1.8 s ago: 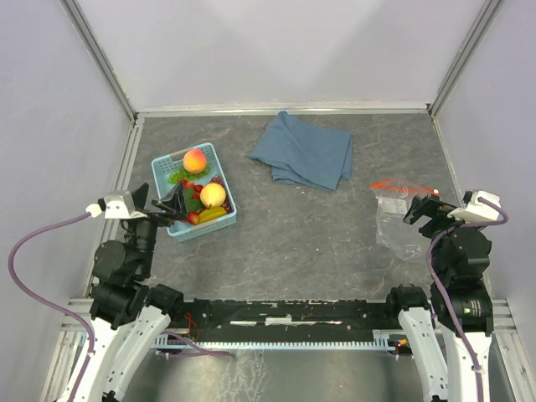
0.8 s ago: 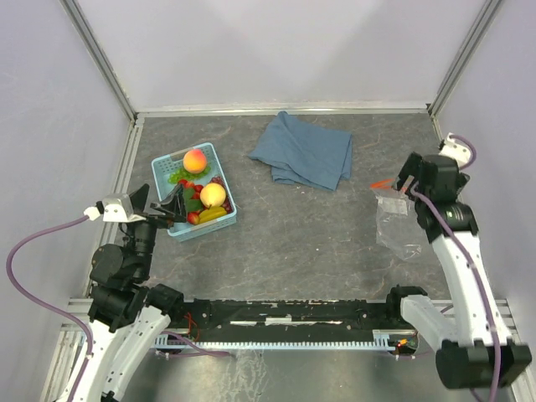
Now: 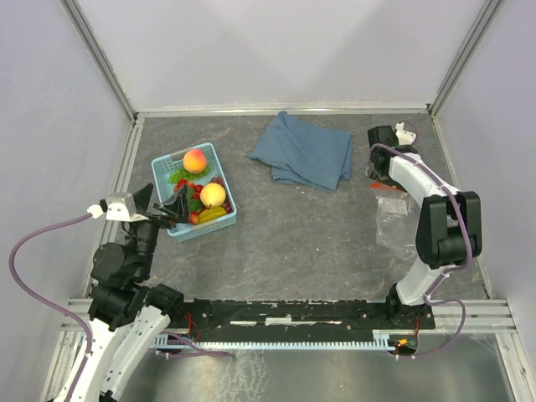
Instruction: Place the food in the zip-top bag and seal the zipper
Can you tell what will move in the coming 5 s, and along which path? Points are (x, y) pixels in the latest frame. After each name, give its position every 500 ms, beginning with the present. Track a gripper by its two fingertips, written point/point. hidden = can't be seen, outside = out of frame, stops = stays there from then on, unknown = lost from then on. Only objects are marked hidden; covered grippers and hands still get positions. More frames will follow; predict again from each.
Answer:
clear zip-top bag with orange zipper: (405, 219) (405, 219) (410, 214) (404, 209) (387, 204) (347, 194) (323, 196) (316, 201) (317, 203) (327, 206) (326, 205)
robot's left gripper: (154, 182)/(185, 183) (157, 182)/(188, 184) (158, 182)/(188, 184) (166, 179)/(197, 182) (189, 182)/(215, 182) (223, 192)/(243, 188) (252, 197)/(269, 193) (272, 201)/(286, 198) (285, 199)/(285, 199) (295, 198)/(295, 198) (299, 198)/(299, 198)
robot's right gripper: (380, 178)/(405, 188) (382, 180)/(402, 188) (390, 185)/(393, 186) (381, 182)/(381, 182) (360, 187)/(360, 187) (326, 188)/(326, 188) (308, 199)/(308, 199) (301, 204)/(301, 204) (302, 210)/(302, 210) (310, 210)/(324, 202) (309, 210)/(328, 199)

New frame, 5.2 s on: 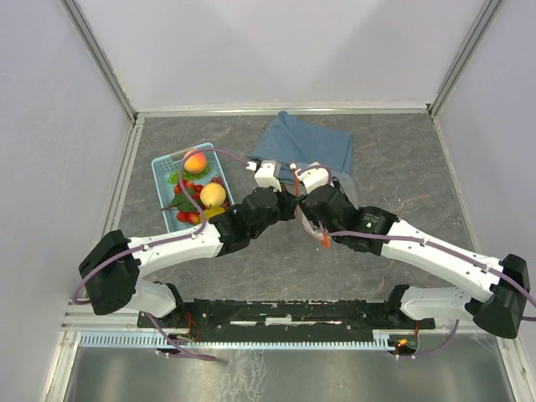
clear zip-top bag with orange zipper: (326, 205) (323, 203) (322, 203) (322, 202) (321, 200) (325, 199) (323, 198) (322, 198) stops
robot's left gripper: (298, 198)/(298, 198) (291, 200)/(291, 200) (286, 200)/(286, 200) (290, 198)/(290, 198) (286, 204)/(286, 204) (274, 202)/(298, 204) (218, 191)/(244, 184) (195, 192)/(221, 186) (199, 197)/(225, 194) (203, 199)/(226, 197) (211, 193)/(233, 189)
robot's right gripper: (314, 209)/(331, 199) (336, 199)/(345, 194) (342, 199)/(348, 197) (334, 205)/(337, 204) (353, 199)/(353, 199) (345, 201)/(345, 201) (334, 203)/(334, 203) (329, 202)/(329, 202) (327, 202)/(327, 202) stops

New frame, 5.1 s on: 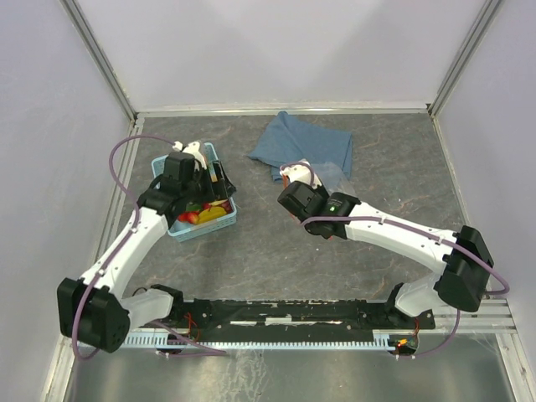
clear zip-top bag with orange zipper: (317, 198) (317, 200) (313, 203) (316, 207) (318, 212) stops
round yellow fruit: (217, 192) (258, 202) (278, 209) (287, 207) (291, 218) (294, 228) hidden hidden hidden hidden hidden
robot's left gripper: (213, 193)/(234, 189) (254, 206)/(272, 206) (278, 207)/(297, 209) (280, 210)/(299, 211) (285, 215)/(305, 217) (279, 215)/(302, 216) (267, 203)/(291, 204) (223, 185)/(249, 179) (188, 162)/(215, 156) (180, 159)/(205, 157) (188, 163)/(210, 162)
robot's right gripper: (323, 203)/(323, 203) (320, 204)/(320, 204) (314, 207)/(314, 207) (309, 207)/(309, 207) (306, 210)/(306, 210) (306, 208)/(306, 208) (313, 203)/(313, 203) (321, 203)/(321, 203) stops

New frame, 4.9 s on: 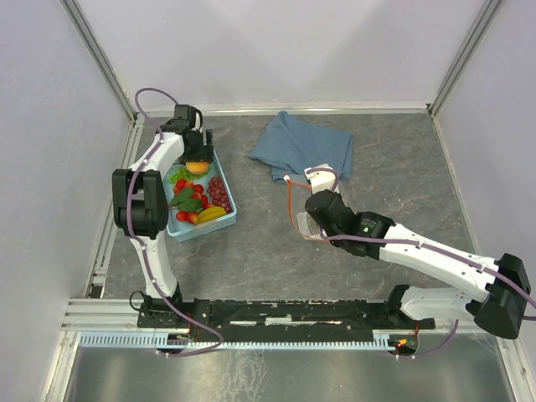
orange peach: (197, 162) (197, 159) (208, 169) (240, 186) (272, 199) (289, 207) (287, 212) (289, 213) (291, 213) stops
robot's left gripper: (187, 163)/(210, 162) (188, 160)/(209, 158) (196, 168)/(217, 164) (229, 183)/(247, 181) (269, 195)/(285, 196) (287, 202)/(303, 203) (277, 209)/(297, 210) (280, 208)/(301, 209) (275, 206)/(299, 207) (254, 204)/(280, 206) (279, 206)/(281, 206)
robot's right gripper: (322, 205)/(322, 205) (322, 205)/(322, 205) (322, 205)/(322, 205) (319, 204)/(319, 204) (316, 206)/(316, 206) (314, 205)/(314, 205) (313, 204)/(313, 204) (306, 205)/(306, 205) (307, 205)/(307, 205) stops

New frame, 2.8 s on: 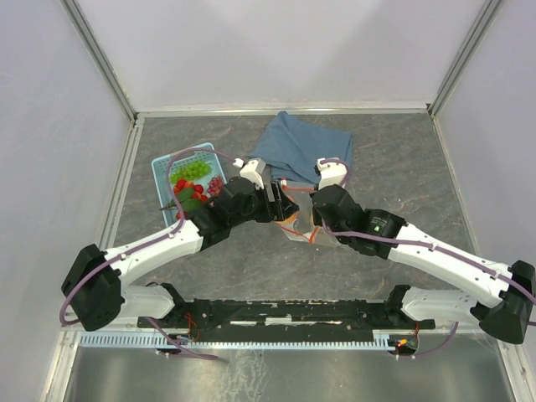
orange peach: (286, 212) (288, 212) (290, 213) (292, 213) (294, 214) (296, 214) (298, 215) (300, 215) (302, 216) stops
robot's left gripper: (278, 207)/(297, 207) (280, 209)/(300, 209) (278, 207)/(302, 208) (255, 203)/(281, 203) (268, 210)/(283, 211) (288, 186)/(288, 186) (289, 192)/(289, 192) (291, 194)/(291, 194) (292, 189)/(293, 190) (289, 194)/(304, 200) (286, 198)/(309, 205)
robot's right gripper: (315, 203)/(315, 203) (308, 204)/(308, 204) (306, 205)/(306, 205) (307, 204)/(307, 204) (308, 204)/(308, 204) (324, 203)/(324, 203) (324, 202)/(332, 199) (315, 179)/(316, 178) (333, 163)/(333, 163) (333, 184)/(333, 184) (334, 183)/(334, 183)

